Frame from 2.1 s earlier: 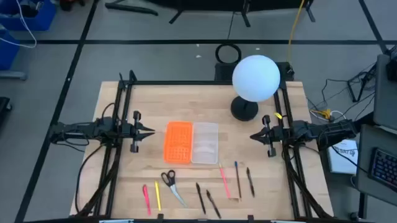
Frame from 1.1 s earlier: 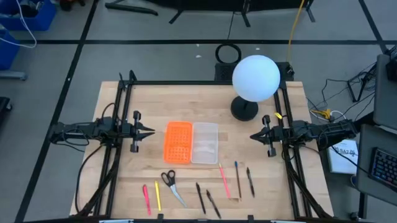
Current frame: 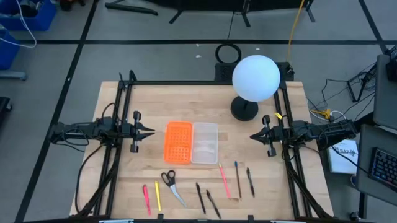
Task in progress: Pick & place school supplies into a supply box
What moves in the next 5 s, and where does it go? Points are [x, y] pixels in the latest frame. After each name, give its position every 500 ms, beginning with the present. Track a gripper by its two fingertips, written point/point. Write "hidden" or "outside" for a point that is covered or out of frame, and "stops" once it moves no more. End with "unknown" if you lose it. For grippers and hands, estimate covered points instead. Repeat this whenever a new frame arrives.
robot's left gripper: [155, 130]/[155, 133] [155, 130]/[155, 133] [155, 130]/[155, 133] [155, 130]/[155, 133] [154, 130]/[154, 132] [155, 131]/[154, 134] [154, 128]/[154, 131] [154, 121]/[154, 123] stops
robot's right gripper: [249, 138]/[249, 138] [249, 138]/[249, 138] [249, 138]/[249, 138] [249, 138]/[249, 138] [249, 138]/[249, 138] [251, 129]/[251, 129] [245, 134]/[245, 134] [251, 165]/[251, 165] [256, 173]/[257, 173] [250, 184]/[259, 181] [248, 186]/[257, 185]

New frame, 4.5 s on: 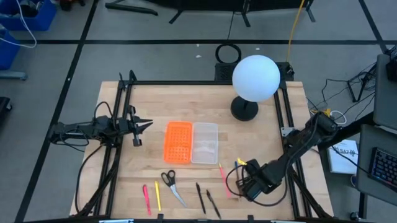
black pen: hidden hidden hidden hidden hidden [228, 152] [207, 137] [200, 131] hidden hidden hidden
robot's right gripper: [250, 184]/[259, 181] [248, 186]/[257, 185] [255, 189]/[260, 187] [254, 187]/[255, 186] [251, 175]/[252, 175] [225, 162]/[226, 161] [208, 142]/[209, 142] [200, 142]/[201, 142] [196, 151]/[197, 151] [201, 147]/[202, 147] [204, 149]/[204, 149]

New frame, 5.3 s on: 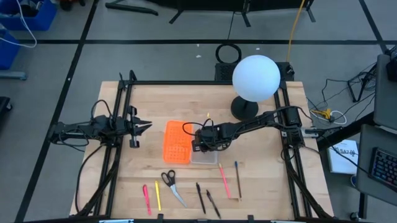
robot's left gripper: [151, 122]/[152, 124] [151, 121]/[152, 124] [153, 123]/[153, 125] [156, 132]/[155, 134] [157, 133]/[157, 134] [157, 126]/[157, 127] [159, 135]/[159, 135] [150, 175]/[150, 175] [148, 196]/[152, 197] [147, 202]/[156, 203] [145, 202]/[153, 204]
robot's right gripper: [202, 149]/[205, 149] [201, 133]/[204, 131] [211, 139]/[211, 138] [215, 144]/[215, 144] [232, 139]/[232, 139] [243, 137]/[243, 137] [244, 136]/[244, 136] [243, 138]/[243, 138] stops

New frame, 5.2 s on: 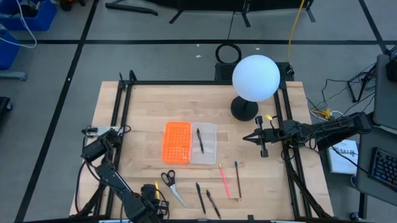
pink pen: hidden [151, 198] [151, 190] [161, 175] [160, 165] stops
robot's left gripper: [148, 202]/[153, 202] [150, 200]/[151, 201] [147, 195]/[148, 195] [167, 180]/[167, 180] [159, 178]/[162, 181] [159, 186]/[162, 191] [162, 184]/[166, 187] [155, 198]/[160, 201] [155, 201]/[163, 206] [158, 202]/[159, 202] [160, 201]/[160, 201]

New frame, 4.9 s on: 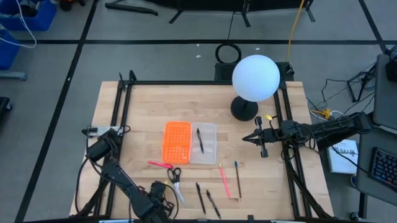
yellow pen: [161, 195] [170, 190] [188, 165] stops
robot's left gripper: [158, 199]/[158, 199] [168, 194]/[168, 195] [183, 175]/[183, 175] [178, 136]/[178, 136] [164, 139]/[164, 139] [158, 132]/[158, 132] [156, 134]/[156, 134] [157, 120]/[158, 122] [156, 117]/[157, 118] stops
robot's right gripper: [242, 140]/[242, 140] [242, 140]/[242, 140] [242, 140]/[242, 140] [242, 140]/[242, 140] [243, 138]/[243, 138] [243, 138]/[243, 138] [241, 135]/[241, 135] [233, 139]/[233, 139] [236, 146]/[236, 146] [238, 152]/[240, 151] [234, 166]/[242, 164]

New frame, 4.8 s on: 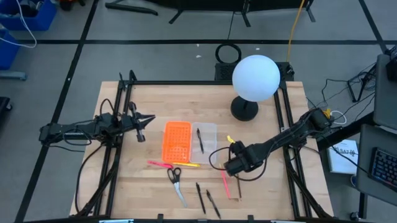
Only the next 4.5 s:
robot's right gripper: [237, 162]/[243, 159] [233, 163]/[241, 161] [231, 162]/[239, 160] [234, 164]/[240, 161] [234, 166]/[240, 164] [233, 169]/[239, 167] [232, 163]/[237, 161] [232, 165]/[238, 163] stops

